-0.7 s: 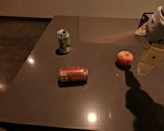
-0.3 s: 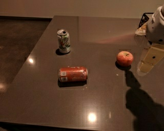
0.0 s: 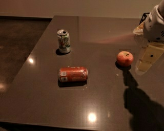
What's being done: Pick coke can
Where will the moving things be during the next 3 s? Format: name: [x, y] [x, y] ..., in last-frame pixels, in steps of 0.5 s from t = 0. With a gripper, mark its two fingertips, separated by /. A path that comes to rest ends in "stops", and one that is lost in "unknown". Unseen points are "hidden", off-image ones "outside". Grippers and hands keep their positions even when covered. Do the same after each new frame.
robot gripper: [139, 73]/[134, 33] [120, 77]/[116, 38] [101, 84]/[99, 47] [87, 90]/[86, 53] [78, 92]/[78, 58] [73, 90]/[74, 63] [71, 84]/[72, 69]

